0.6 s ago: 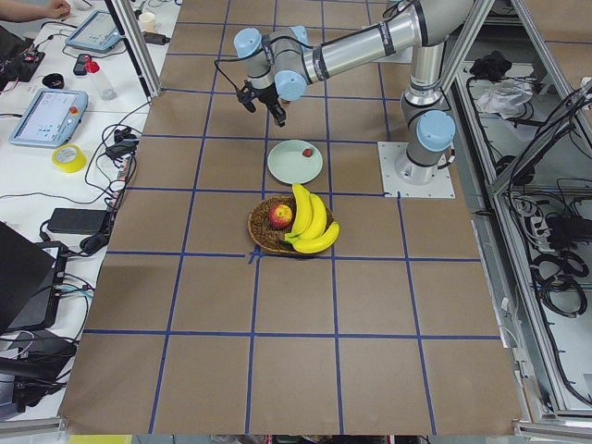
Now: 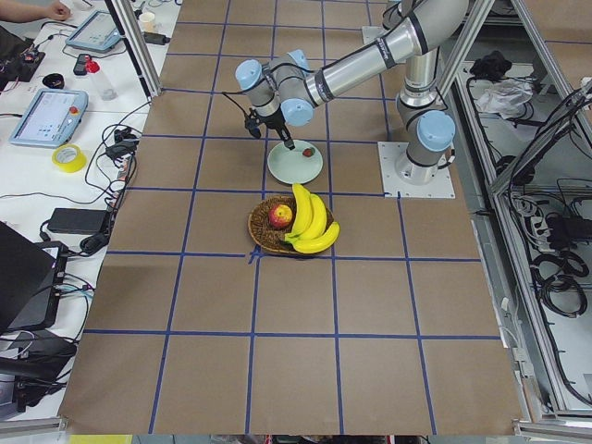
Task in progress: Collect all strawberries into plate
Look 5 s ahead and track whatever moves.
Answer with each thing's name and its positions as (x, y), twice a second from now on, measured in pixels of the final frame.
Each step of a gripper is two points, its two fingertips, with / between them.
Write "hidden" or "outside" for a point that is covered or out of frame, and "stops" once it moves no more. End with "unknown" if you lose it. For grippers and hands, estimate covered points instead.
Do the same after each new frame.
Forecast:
red strawberry: hidden hidden (287, 100) (287, 100) (286, 100) (283, 99) (281, 99) (277, 103) (277, 129) (281, 147) (285, 158)
robot's left gripper: (293, 149)/(290, 143) (294, 143)/(286, 129) (285, 113)/(279, 97) (287, 99)/(278, 85) (290, 102)/(280, 89) (291, 106)/(283, 96) (287, 102)/(284, 98) (276, 108)/(274, 103) (278, 136)/(278, 130) (284, 157)/(285, 149) (281, 156)/(283, 137)

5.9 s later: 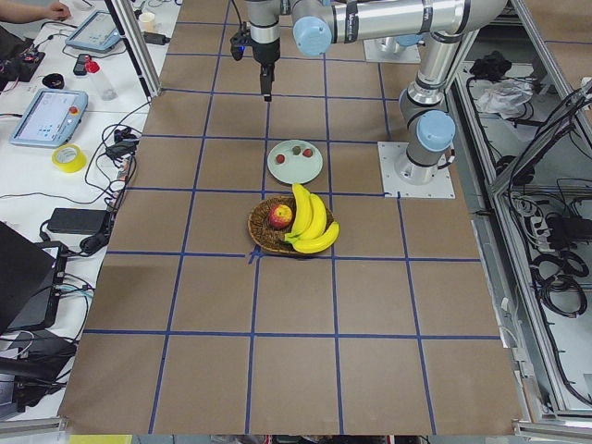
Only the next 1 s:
robot's left gripper: (269, 95)/(272, 77) (284, 73)/(286, 55) (291, 74)/(292, 56)

